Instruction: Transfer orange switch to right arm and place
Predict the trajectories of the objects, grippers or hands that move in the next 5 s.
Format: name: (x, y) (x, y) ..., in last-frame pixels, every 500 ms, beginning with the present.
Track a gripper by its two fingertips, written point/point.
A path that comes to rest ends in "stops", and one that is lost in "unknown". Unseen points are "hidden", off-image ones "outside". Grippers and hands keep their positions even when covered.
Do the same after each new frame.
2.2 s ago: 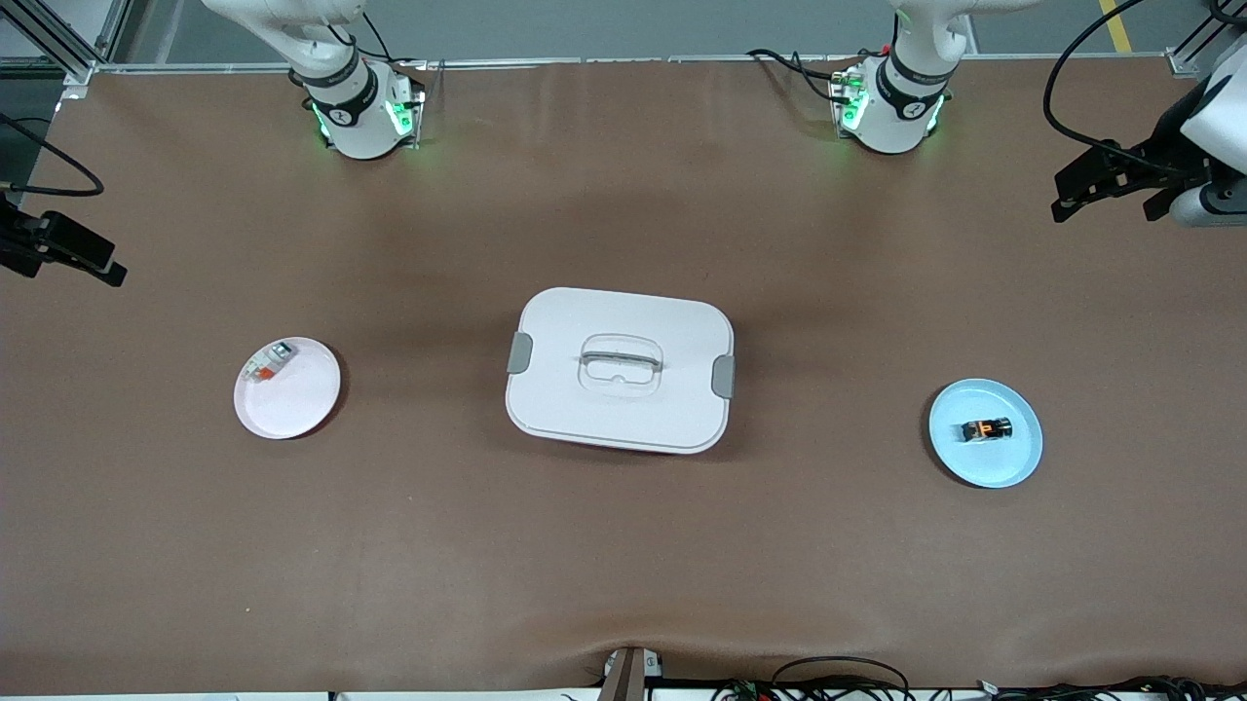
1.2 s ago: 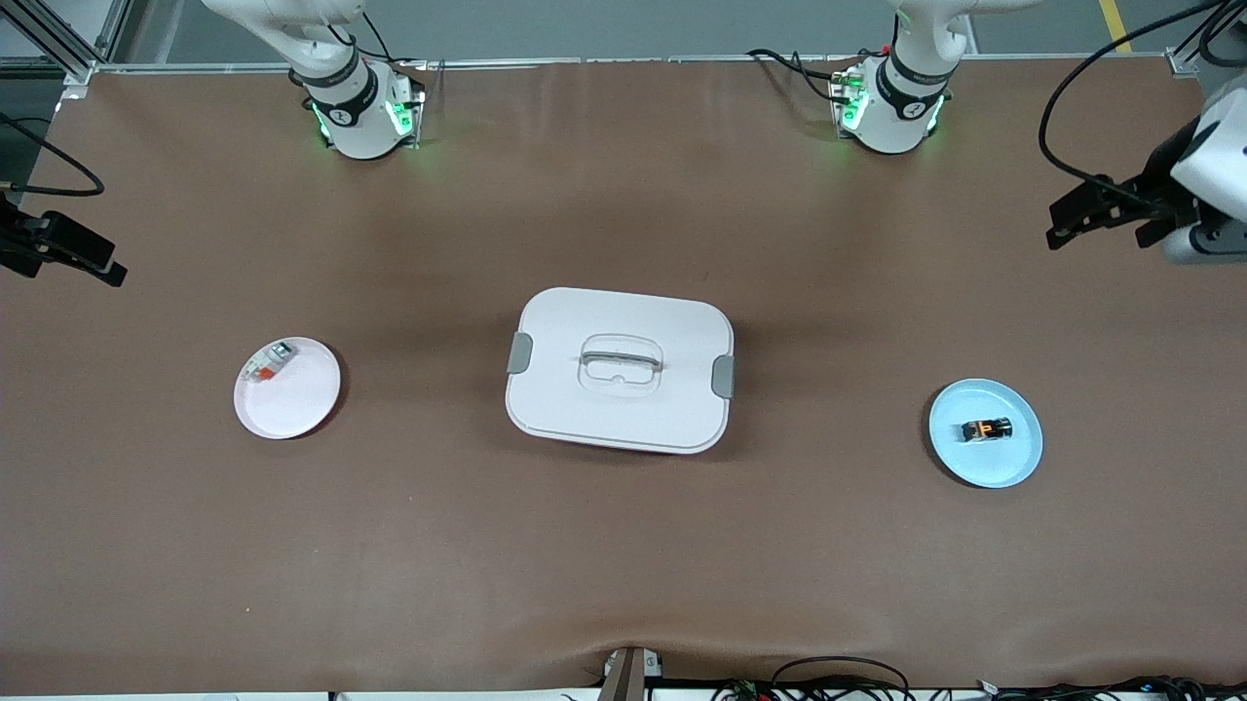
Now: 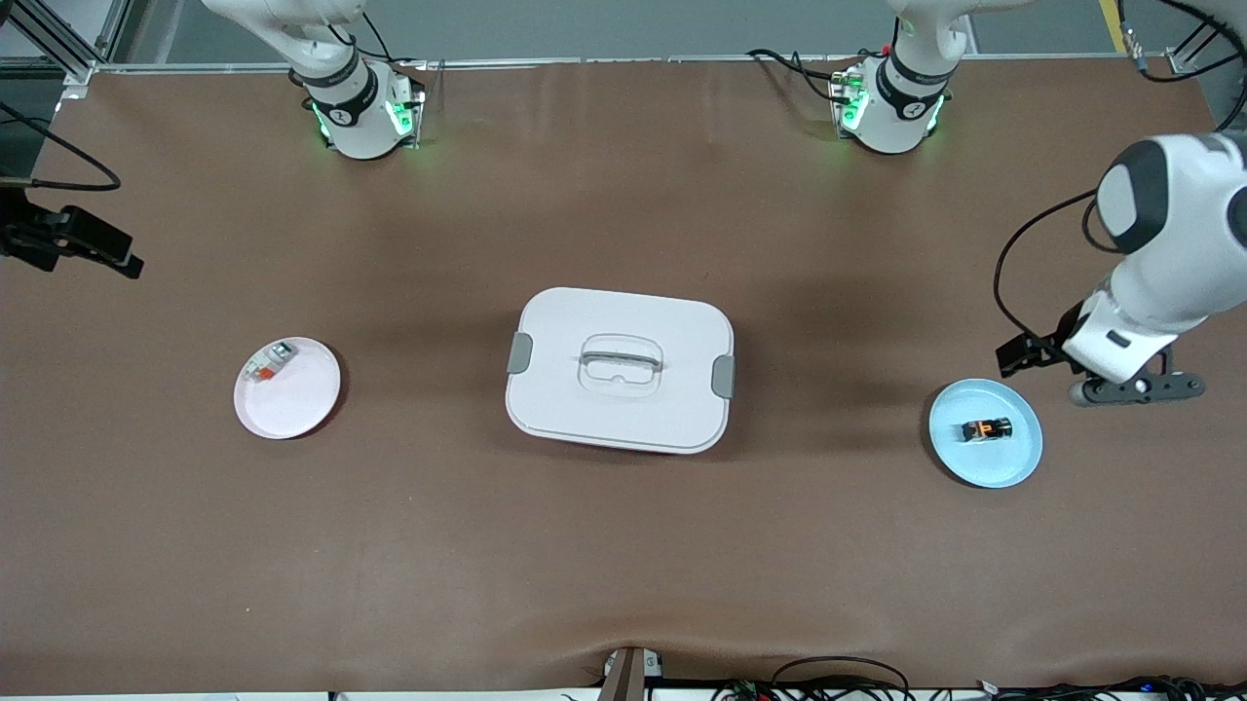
orange and black switch: (986, 428) (986, 428) (986, 428) (986, 428) (986, 428) (986, 428) (986, 428) (986, 428) (986, 426) (987, 419) (944, 397)
robot's left gripper: (1006, 373)/(1070, 369) (993, 410)/(1053, 407) (973, 425)/(1030, 424) (966, 427)/(1023, 428) (964, 427)/(1019, 428) (967, 429)/(1021, 429) (963, 431)/(1017, 432) (964, 432)/(1007, 432) (973, 441)/(1014, 441) (980, 437)/(1027, 438) (939, 408)/(986, 402)
robot's right gripper: (59, 264)/(137, 270) (127, 252)/(204, 253) (193, 248)/(266, 246) (238, 256)/(309, 253) (274, 259)/(343, 256) (297, 263)/(365, 261) (302, 263)/(369, 260) (308, 261)/(375, 259) (313, 263)/(380, 261) (334, 268)/(397, 267) (365, 258)/(421, 254)

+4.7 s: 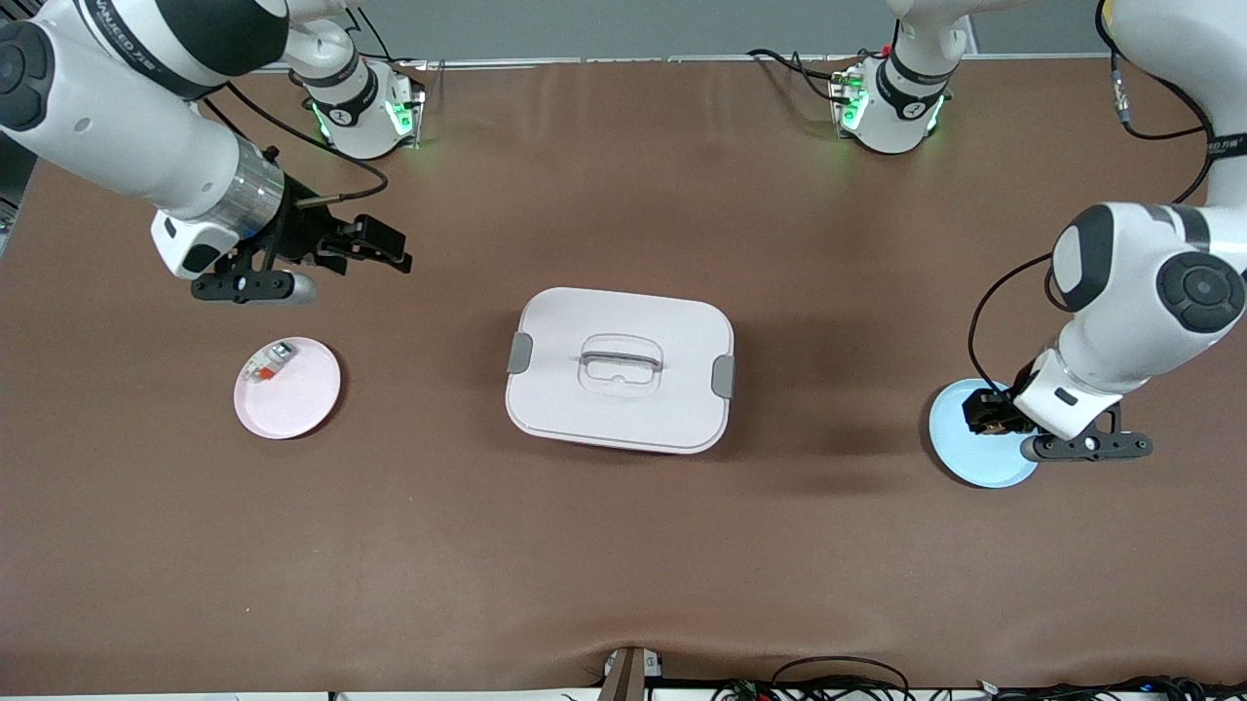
orange and black switch: (988, 417) (913, 383) (801, 351) (697, 313) (658, 292) (631, 275) (621, 269) (620, 269) (618, 269) (605, 269) (577, 270)
robot's left gripper: (974, 426)/(1022, 425) (901, 396)/(945, 384) (787, 364)/(818, 334) (682, 324)/(708, 285) (649, 307)/(671, 262) (619, 287)/(641, 242) (613, 282)/(635, 238) stops
robot's right gripper: (346, 268)/(407, 265) (379, 256)/(433, 251) (462, 247)/(510, 236) (519, 230)/(560, 224) (550, 229)/(588, 231) (583, 244)/(623, 251) (599, 256)/(640, 264) (607, 255)/(647, 263) (626, 260)/(646, 263) stops

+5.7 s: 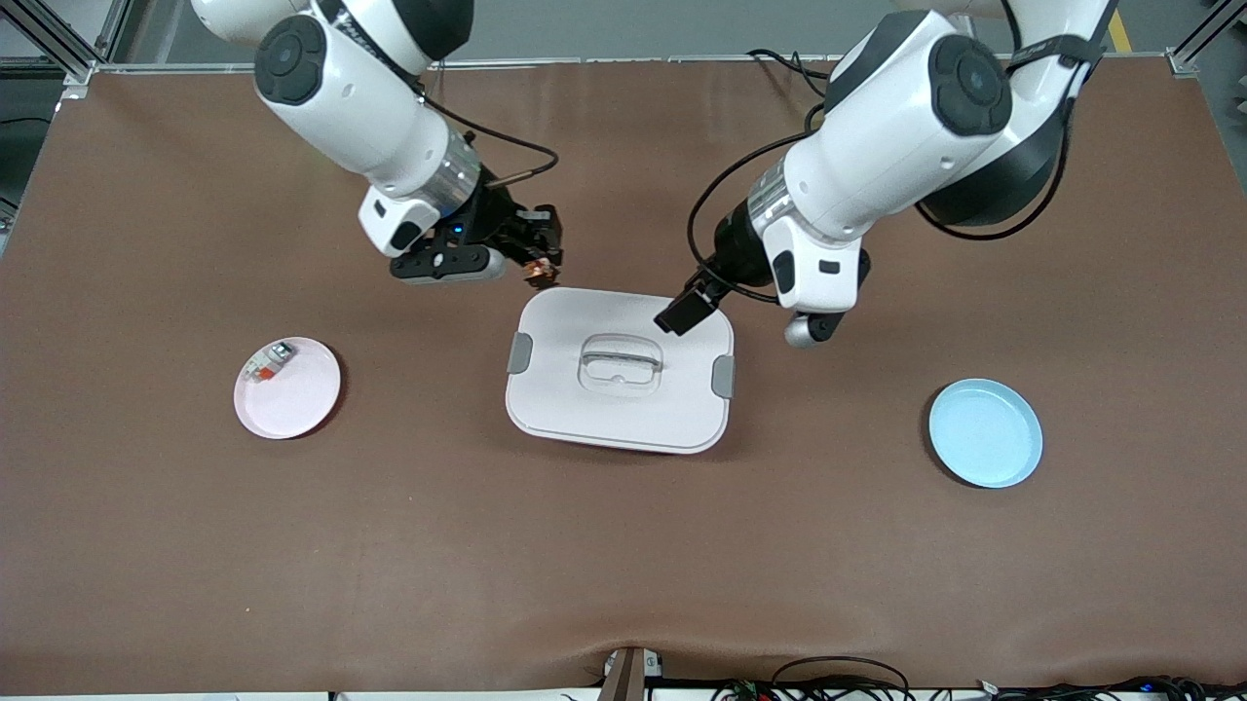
orange and black switch: (538, 271) (438, 280) (339, 289) (252, 307) (204, 334) (225, 349) (259, 357) (276, 366) (285, 375) (293, 384) (296, 388)
robot's left gripper: (661, 322)/(701, 273) (732, 356)/(787, 323) (818, 379)/(887, 358) (916, 394)/(994, 382) (983, 397)/(1065, 388) (1019, 380)/(1105, 368) (1055, 316)/(1141, 311) (1045, 238)/(1132, 237) (1029, 225)/(1113, 225) (1039, 230)/(1122, 229) (1050, 234)/(1132, 229)
robot's right gripper: (532, 261)/(560, 259) (432, 273)/(462, 262) (325, 292)/(352, 271) (218, 316)/(240, 291) (178, 350)/(197, 324) (208, 367)/(224, 342) (244, 367)/(256, 344) (266, 380)/(276, 357) (279, 398)/(288, 375) stops

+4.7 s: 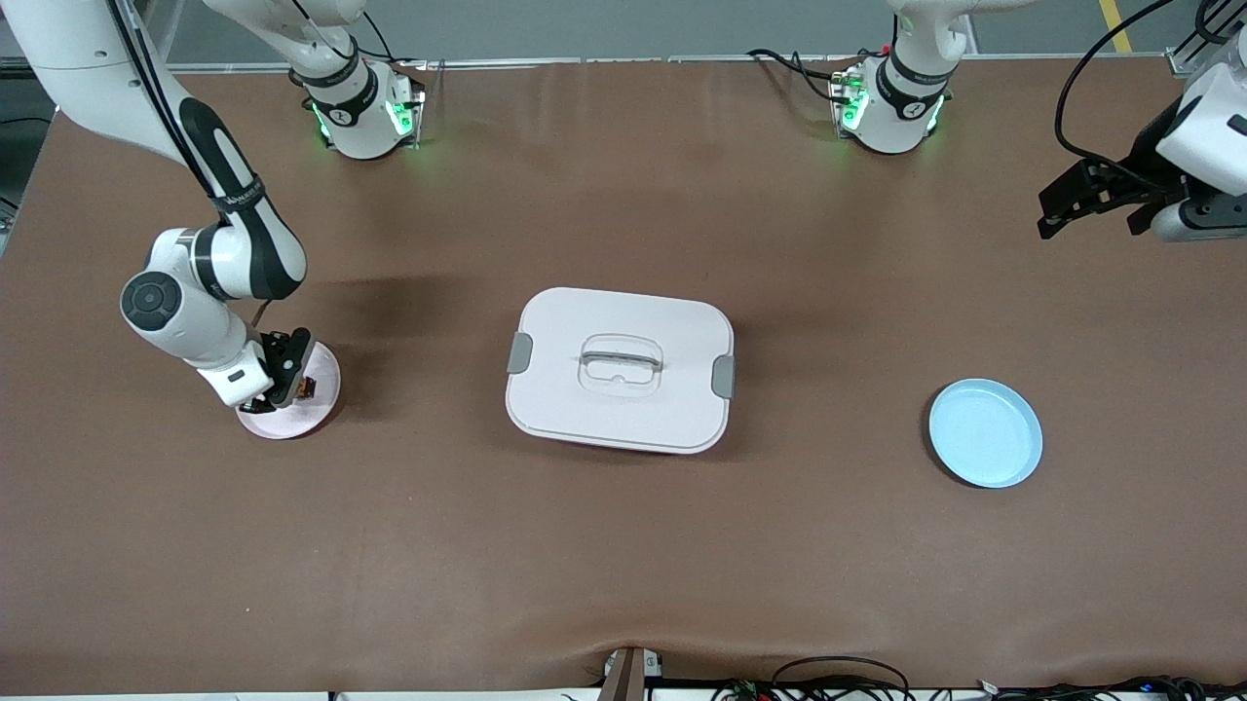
robot's right gripper: (284, 400)/(292, 378) (285, 399)/(294, 378) (279, 409)/(295, 369) (268, 409)/(292, 362) (248, 391)/(294, 360) (225, 382)/(283, 374) (199, 378)/(259, 376) (139, 370)/(209, 369) (87, 334)/(165, 334) (62, 322)/(142, 323) (56, 322)/(136, 323)

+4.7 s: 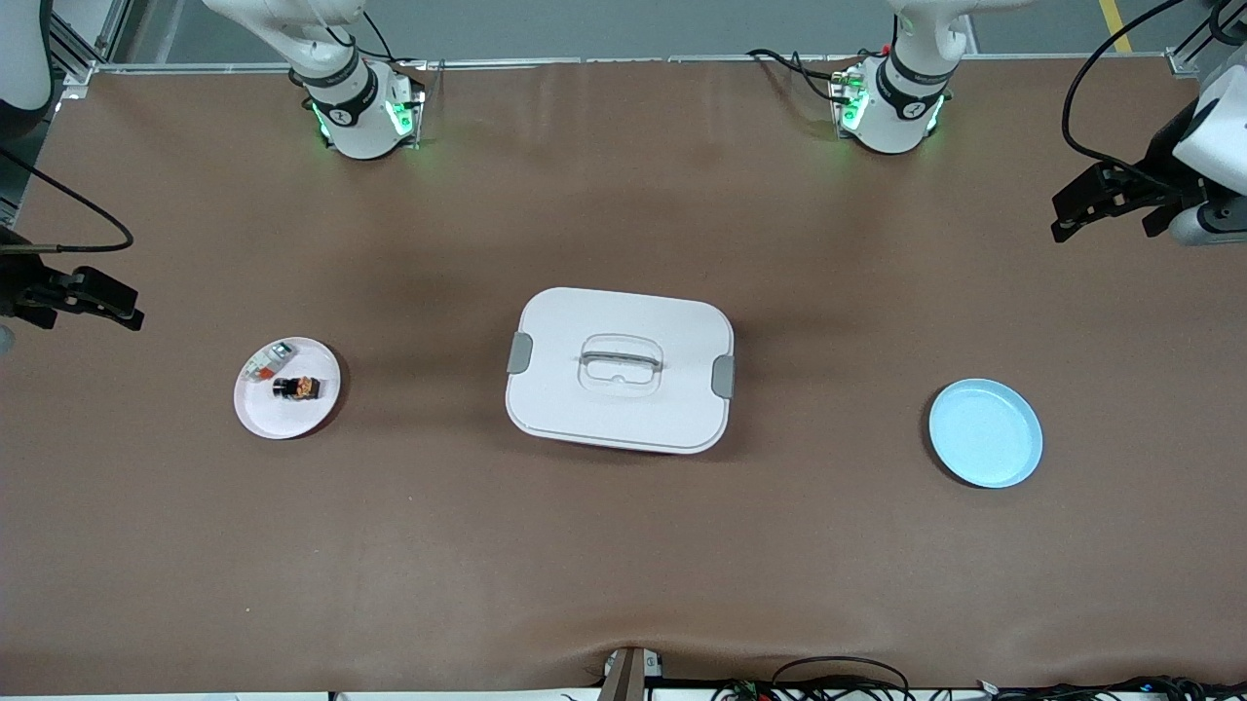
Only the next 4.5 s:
robot's left gripper: (1058, 236)/(1142, 230) (1062, 232)/(1145, 226) (1066, 231)/(1150, 225) (1066, 231)/(1150, 225) (1067, 231)/(1151, 225) (1069, 225)/(1154, 219) stops
robot's right gripper: (56, 321)/(136, 323) (58, 323)/(139, 323) (64, 324)/(145, 324) (63, 324)/(144, 324) (66, 325)/(147, 324) (58, 324)/(141, 324) (37, 305)/(121, 306) (20, 287)/(105, 290) stops

